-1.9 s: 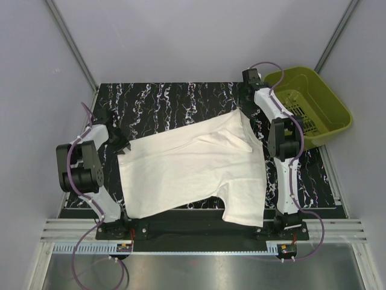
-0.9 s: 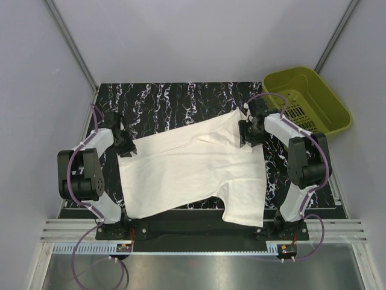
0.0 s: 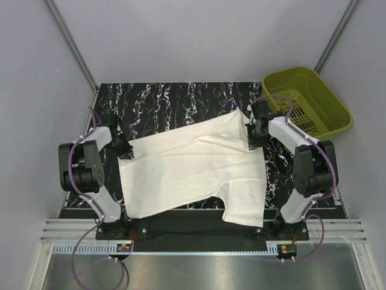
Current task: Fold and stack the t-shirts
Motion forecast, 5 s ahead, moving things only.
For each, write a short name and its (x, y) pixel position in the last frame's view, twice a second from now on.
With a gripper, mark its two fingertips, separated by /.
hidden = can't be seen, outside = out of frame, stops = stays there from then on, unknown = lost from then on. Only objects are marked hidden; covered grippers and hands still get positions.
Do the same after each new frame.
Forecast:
robot's left gripper: (130, 158)/(133, 157) (130, 158)/(132, 157) (130, 158)/(132, 157) (129, 154)/(133, 152) (134, 159)/(138, 156) (134, 155)/(138, 153) (133, 155)/(137, 153) (133, 156)/(137, 154) (129, 150)/(132, 148) (124, 153)/(128, 151) (120, 151)/(124, 148)
robot's right gripper: (251, 149)/(251, 149) (251, 154)/(251, 154) (251, 161)/(252, 161) (228, 135)/(239, 137) (227, 139)/(231, 139) (227, 140)/(227, 140) (221, 147)/(221, 147) (216, 170)/(220, 170) (232, 134)/(240, 135) (232, 120)/(240, 120) (238, 114)/(244, 114)

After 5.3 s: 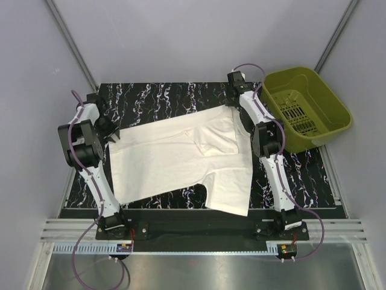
white t-shirt: (185, 157) (183, 153) (183, 153) (183, 153) (187, 151) (191, 149) stops
robot's left gripper: (114, 142)/(118, 139) (108, 134)/(117, 127) (125, 146)/(134, 141) (137, 159)/(146, 155) (135, 158)/(145, 154) (134, 153)/(143, 149) (131, 157)/(141, 153) (127, 161)/(136, 155) (117, 191)/(121, 185) (121, 199)/(126, 191) (123, 195)/(126, 190)
robot's right gripper: (230, 106)/(236, 106) (228, 94)/(236, 93) (229, 85)/(237, 87) (227, 119)/(232, 120) (234, 111)/(240, 112) (228, 108)/(231, 108) (219, 133)/(219, 133) (214, 144)/(215, 145) (227, 157)/(239, 159) (229, 172)/(242, 174) (234, 176)/(245, 180)

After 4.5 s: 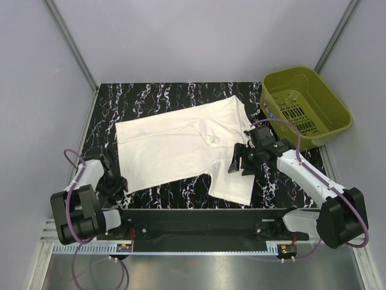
white t-shirt: (191, 149) (191, 149) (191, 149) (189, 150) (188, 150) (188, 150) (188, 151) (189, 153) (189, 152) (185, 144) (183, 142)
robot's left gripper: (121, 199)/(125, 191) (123, 195)/(126, 190) (123, 192)/(123, 192) (120, 193)/(120, 193) (119, 193)/(119, 193) (119, 193)/(119, 193) (119, 193)/(119, 193) (115, 196)/(115, 196) (112, 190)/(112, 190) (110, 173)/(110, 173) (110, 162)/(110, 162)
robot's right gripper: (229, 172)/(242, 174) (233, 175)/(245, 179) (241, 186)/(252, 191) (247, 198)/(254, 201) (247, 193)/(254, 196) (246, 187)/(253, 191) (250, 186)/(250, 186) (257, 182)/(257, 182) (257, 170)/(257, 170) (245, 137)/(245, 137) (239, 120)/(239, 120)

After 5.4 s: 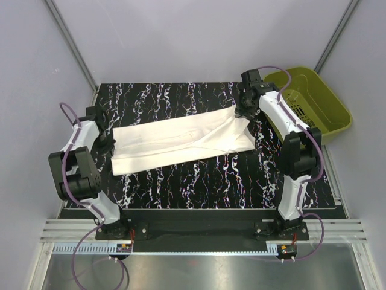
robot's left gripper: (110, 156)/(110, 156) (111, 153)/(111, 153) (111, 153)/(111, 153) (106, 157)/(112, 150) (118, 154)/(122, 150) (146, 157)/(149, 155) (148, 156)/(149, 155) (147, 158)/(148, 157) (150, 141)/(151, 140) (179, 147)/(181, 146) (180, 145)/(182, 144)
robot's right gripper: (238, 117)/(238, 117) (237, 117)/(237, 117) (236, 117)/(236, 117) (233, 115)/(235, 116) (218, 116)/(226, 117) (192, 148)/(192, 148) (191, 147)/(191, 147) (189, 135)/(189, 135) (194, 127)/(198, 127) (223, 119)/(231, 122) (215, 131)/(222, 133)

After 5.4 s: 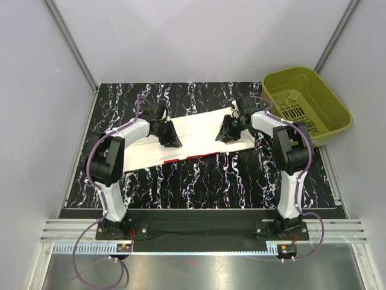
robot's left gripper: (179, 146)/(181, 145) (179, 146)/(181, 145) (197, 131)/(199, 130) (201, 138)/(202, 137) (193, 143)/(194, 143) (187, 143)/(189, 142) (187, 135)/(190, 133) (191, 140)/(194, 138) (192, 139)/(196, 137) (193, 135)/(196, 133) (189, 135)/(192, 134)
robot's right gripper: (217, 140)/(221, 142) (216, 146)/(220, 148) (220, 125)/(221, 126) (220, 122)/(220, 122) (220, 121)/(221, 121) (226, 113)/(227, 114) (228, 120)/(232, 122) (231, 128)/(236, 130) (231, 127)/(236, 130) (232, 130)/(237, 132) (224, 120)/(229, 124)

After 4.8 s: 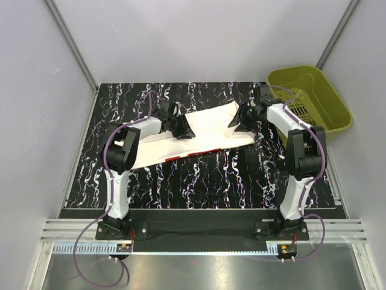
white t-shirt: (183, 136) (183, 136) (183, 136) (184, 137) (184, 138) (183, 138) (182, 136) (181, 128) (181, 124) stops
robot's left gripper: (191, 137)/(194, 135) (190, 132)/(196, 129) (215, 136)/(220, 134) (188, 133)/(192, 132) (158, 136)/(164, 133) (148, 143)/(154, 141) (142, 149)/(148, 146) (141, 153)/(147, 151) (134, 155)/(140, 152) (126, 155)/(132, 152) (115, 159)/(123, 155)
robot's right gripper: (229, 127)/(234, 130) (226, 121)/(233, 126) (229, 125)/(234, 129) (218, 143)/(218, 143) (222, 142)/(227, 145) (232, 150)/(242, 158) (234, 140)/(236, 142) (228, 106)/(232, 109) (208, 128)/(217, 134) (159, 158)/(166, 164) (142, 165)/(149, 172)

